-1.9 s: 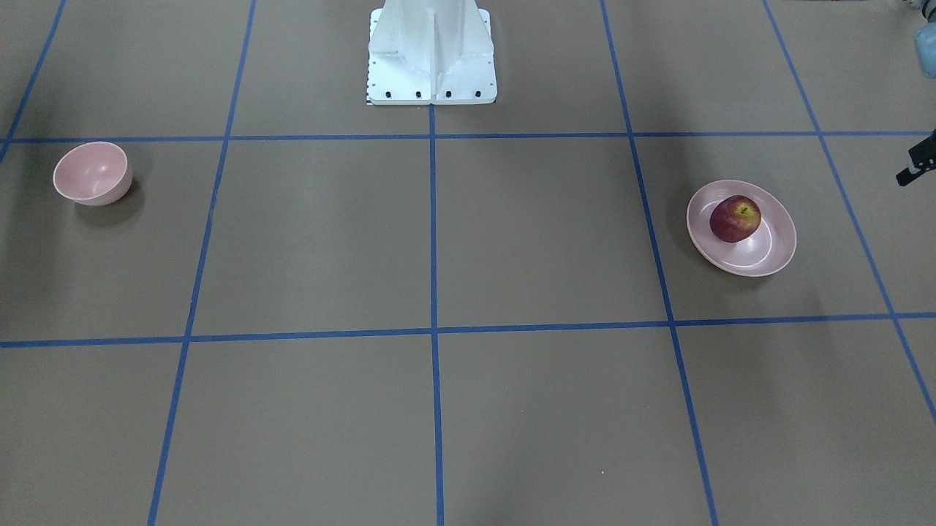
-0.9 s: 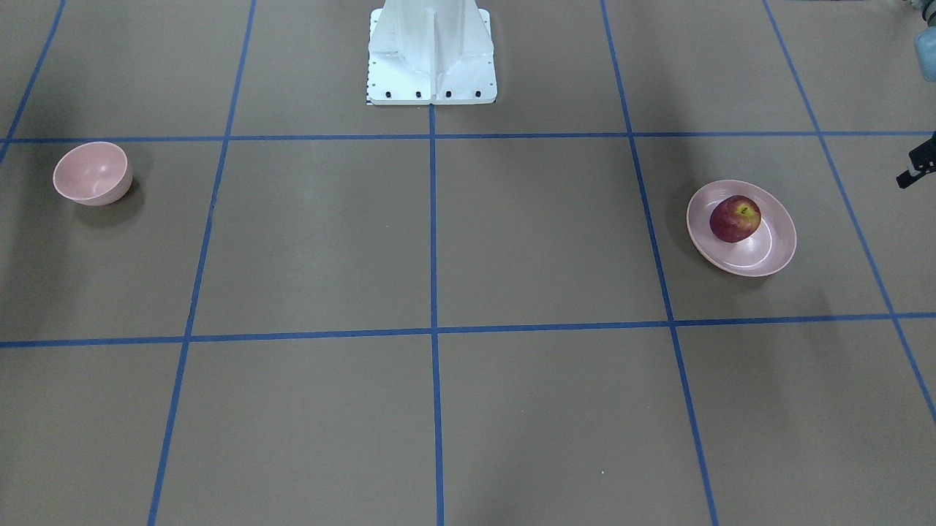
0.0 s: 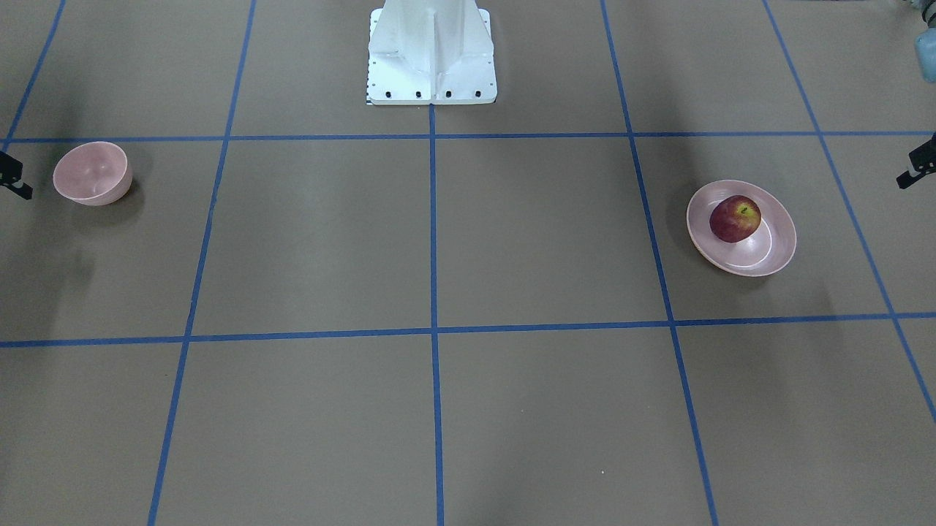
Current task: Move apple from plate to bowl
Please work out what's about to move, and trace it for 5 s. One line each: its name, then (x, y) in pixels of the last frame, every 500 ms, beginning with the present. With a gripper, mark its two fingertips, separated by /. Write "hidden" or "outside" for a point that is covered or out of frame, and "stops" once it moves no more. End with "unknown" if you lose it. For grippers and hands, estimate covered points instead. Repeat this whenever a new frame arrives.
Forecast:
small pink bowl: (92, 172) (92, 172) (93, 173) (96, 175) (121, 184) (201, 209) (278, 230) (347, 241) (415, 253) (420, 256) (426, 259)
robot's left gripper: outside/(903, 185) outside/(903, 186) outside/(903, 186) outside/(903, 186) outside/(901, 188) outside/(893, 197) (855, 229)/(805, 213) (784, 224)/(735, 213) (769, 217)/(721, 206) (767, 211)/(719, 201) (774, 214)/(725, 206)
robot's right gripper: (26, 195)/outside (76, 190)/(27, 201) (86, 183)/(41, 195) (73, 188)/(61, 191) (80, 191)/(78, 192) (148, 222)/(146, 222) (268, 233)/(265, 233) (353, 237)/(351, 237) (386, 254)/(384, 254) (395, 254)/(393, 254) (398, 255)/(396, 255)

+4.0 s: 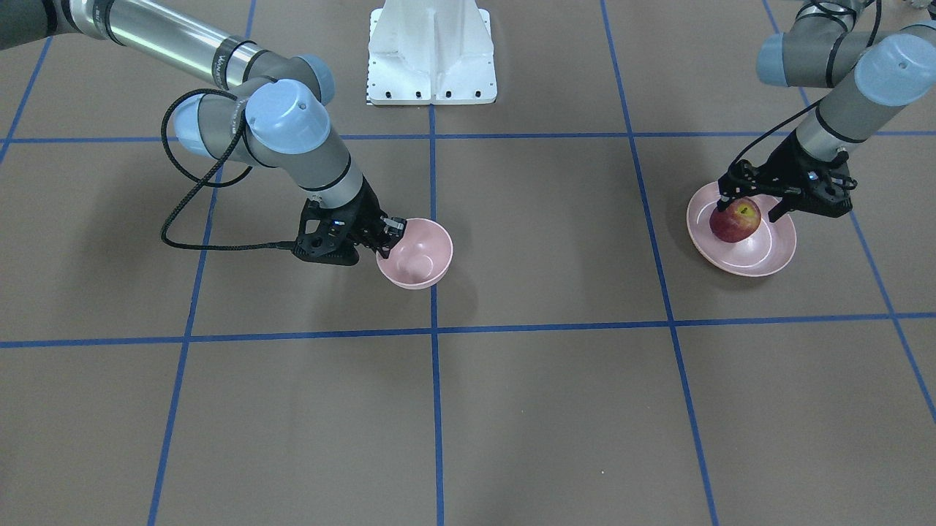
red apple: (736, 219) (735, 219) (734, 219) (732, 219) (731, 221) (729, 222) (710, 214) (646, 217) (527, 237) (424, 255) (427, 263)
robot's left gripper: (769, 217)/(721, 206) (767, 211)/(719, 201) (774, 214)/(725, 206) (758, 211)/(710, 205) (757, 215)/(710, 209) (752, 225)/(706, 220) (739, 220)/(699, 213) (666, 220)/(624, 213) (513, 225)/(467, 224) (449, 252)/(404, 254) (453, 260)/(409, 261)
robot's right gripper: (386, 254)/(384, 254) (395, 254)/(393, 254) (398, 255)/(396, 255) (414, 252)/(387, 250) (378, 220)/(328, 215) (298, 208)/(247, 206) (206, 201)/(152, 203) (114, 198)/(54, 203) (49, 192)/outside (28, 191)/outside (26, 193)/outside

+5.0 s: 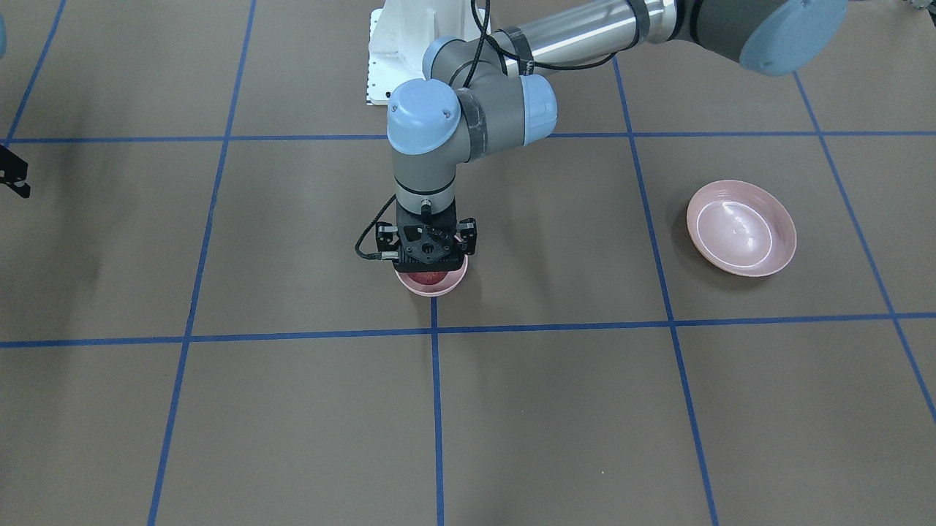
robot's left gripper: (453, 260)/(409, 261) (458, 261)/(414, 263) (461, 259)/(410, 260) (522, 226)/(469, 222) (713, 218)/(656, 206) (918, 237)/(858, 220) outside/(922, 200) outside/(934, 198) outside/(921, 210) outside/(913, 212) outside/(913, 212)
robot's right gripper: (26, 193)/outside (28, 196)/outside (29, 197)/outside (29, 196)/outside (12, 197)/outside outside outside outside outside stops

